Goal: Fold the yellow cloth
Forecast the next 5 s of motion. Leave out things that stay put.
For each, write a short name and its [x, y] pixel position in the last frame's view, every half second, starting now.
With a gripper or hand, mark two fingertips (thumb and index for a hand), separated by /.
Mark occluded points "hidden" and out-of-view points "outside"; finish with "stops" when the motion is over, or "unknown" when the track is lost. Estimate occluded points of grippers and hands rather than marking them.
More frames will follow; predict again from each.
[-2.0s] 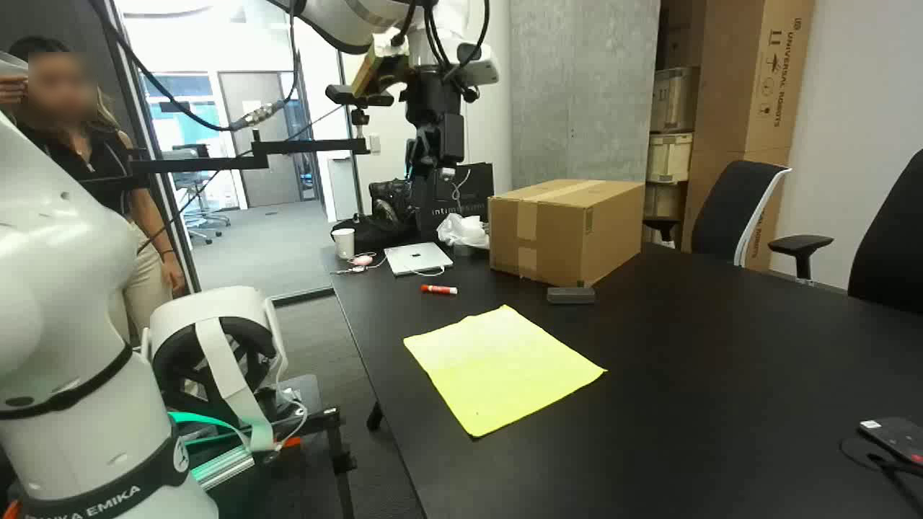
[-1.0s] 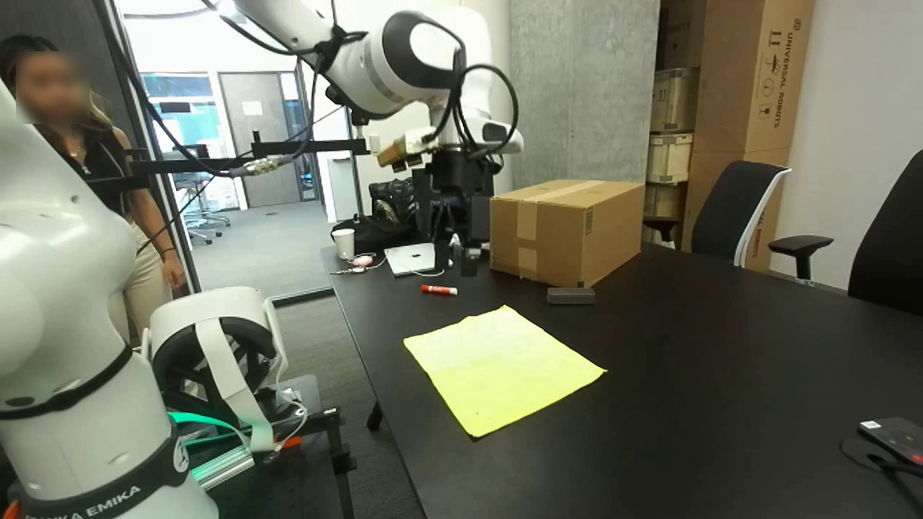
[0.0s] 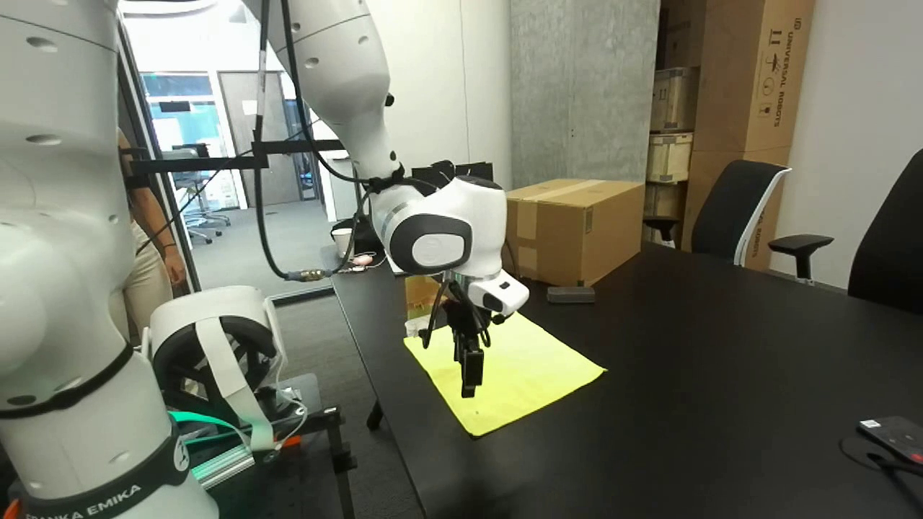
gripper: [468, 396]/[459, 363] [460, 404]/[455, 369] [449, 433]/[446, 395] [460, 443]/[460, 403] [494, 439]/[493, 400] [506, 448]/[506, 407] [513, 438]/[510, 398] [503, 425]/[497, 387] [496, 435]/[489, 397] [489, 441]/[480, 404] [480, 432]/[473, 408]

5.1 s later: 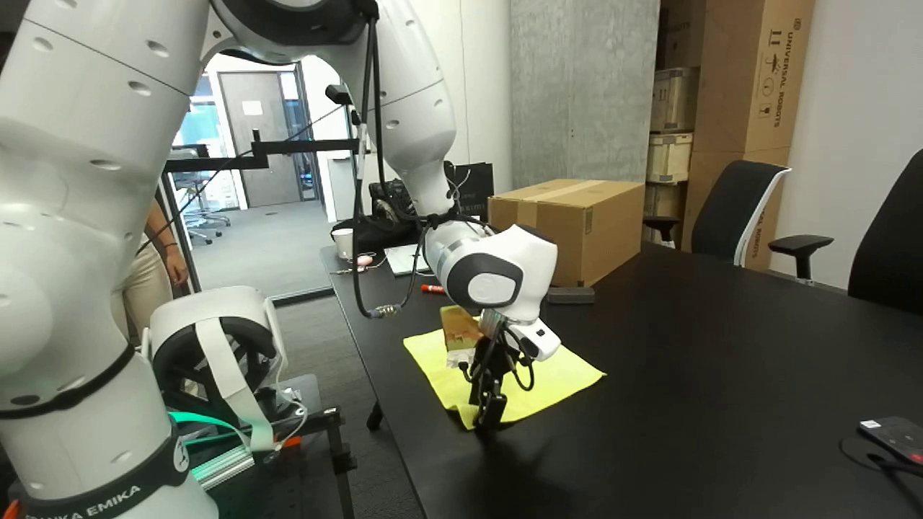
yellow cloth: [500, 366] [500, 365] [502, 363] [508, 359] [515, 356] stops
gripper: [478, 430]/[472, 409] [465, 418]/[464, 414] [468, 406]/[466, 402] [489, 379]/[487, 376] [528, 348]/[526, 345] [547, 343]/[545, 340] [565, 352]/[558, 346] [581, 346]/[561, 330] [555, 321]/[527, 308] [537, 324]/[504, 318] [520, 336]/[486, 330]

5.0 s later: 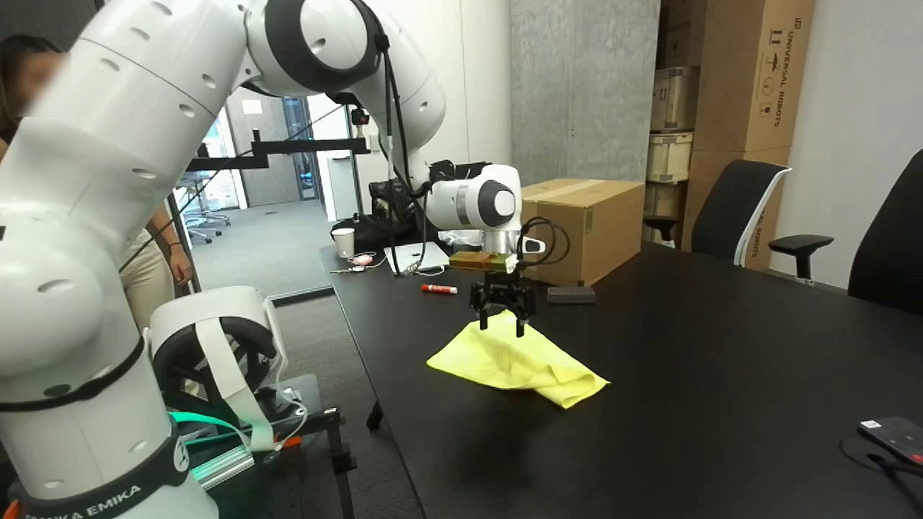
human hand: [177, 280]/[187, 285] [176, 280]/[186, 285] [171, 281]/[181, 287] [164, 282]/[174, 287] stops
gripper: [520, 336]/[486, 330] [508, 342]/[474, 335] [508, 341]/[470, 339] [501, 343]/[461, 343] [498, 345]/[458, 351] [476, 346]/[437, 352] [457, 346]/[418, 346] [452, 362]/[414, 359] [452, 364]/[415, 360] [446, 365]/[428, 363] [441, 366]/[439, 366]

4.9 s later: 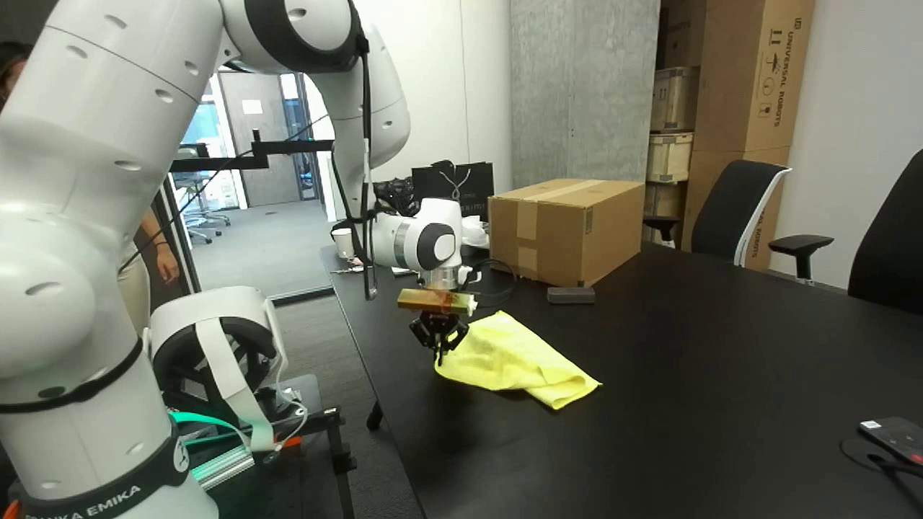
gripper: [440, 364]/[438, 364] [450, 357]/[448, 357] [481, 321]/[479, 322] [508, 307]/[506, 308] [509, 300]/[508, 301] [500, 294]/[498, 295] [501, 292]/[494, 298] [537, 287]/[514, 302] [588, 309]/[548, 326] [560, 326]/[510, 335] [476, 312]/[436, 308]

